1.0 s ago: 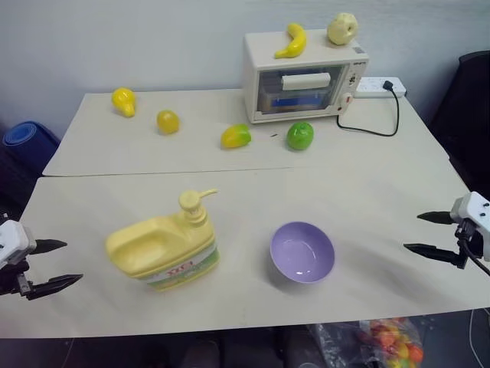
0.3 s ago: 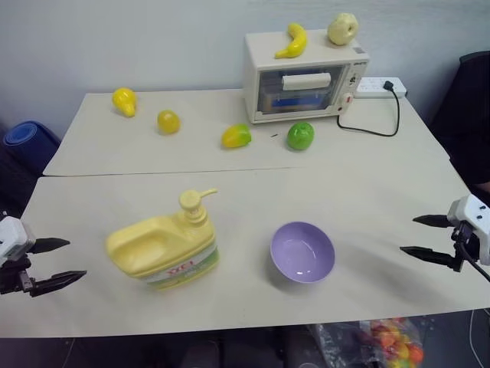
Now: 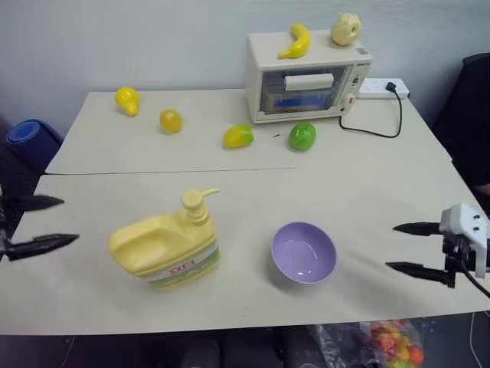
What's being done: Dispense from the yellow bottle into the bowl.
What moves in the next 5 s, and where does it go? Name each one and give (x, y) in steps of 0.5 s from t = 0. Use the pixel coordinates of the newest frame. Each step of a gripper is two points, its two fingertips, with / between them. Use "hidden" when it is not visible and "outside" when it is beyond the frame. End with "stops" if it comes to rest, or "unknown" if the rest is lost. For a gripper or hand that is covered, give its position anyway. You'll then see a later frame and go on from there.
purple bowl: (302, 253) (302, 253) (302, 253) (305, 246) (302, 245) (300, 244) (279, 219) (242, 189) (230, 186) (224, 182) (219, 185)
left gripper: (64, 201)/(80, 235) (150, 211)/(122, 282) (162, 219)/(135, 287) (168, 220)/(140, 289) (170, 212)/(145, 279) (172, 204)/(150, 269) (162, 151)/(153, 200) (169, 142)/(167, 162) (188, 186)/(187, 190) (189, 191)/(187, 195) (188, 192)/(186, 196)
right gripper: (393, 228)/(385, 264) (317, 254)/(319, 298) (299, 265)/(299, 295) (299, 271)/(297, 276) (297, 268)/(296, 275) (296, 266)/(294, 273) (282, 242)/(279, 251) (252, 212)/(249, 224) (242, 209)/(240, 222) (238, 205)/(237, 218) (235, 206)/(234, 221)

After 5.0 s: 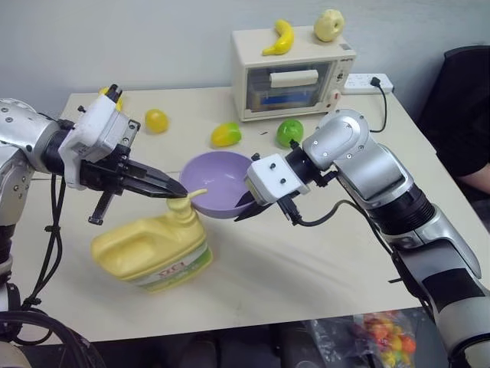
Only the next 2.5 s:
purple bowl: (219, 185) (219, 186) (219, 186) (278, 193) (307, 197) (315, 200)
left gripper: (188, 192)/(186, 196) (185, 199)/(183, 202) (188, 148)/(181, 172) (132, 177)/(125, 226) (103, 179)/(100, 232) (92, 181)/(93, 231)
right gripper: (235, 206)/(234, 221) (235, 208)/(234, 222) (235, 208)/(234, 222) (282, 212)/(277, 224) (315, 205)/(310, 223) (340, 191)/(337, 224)

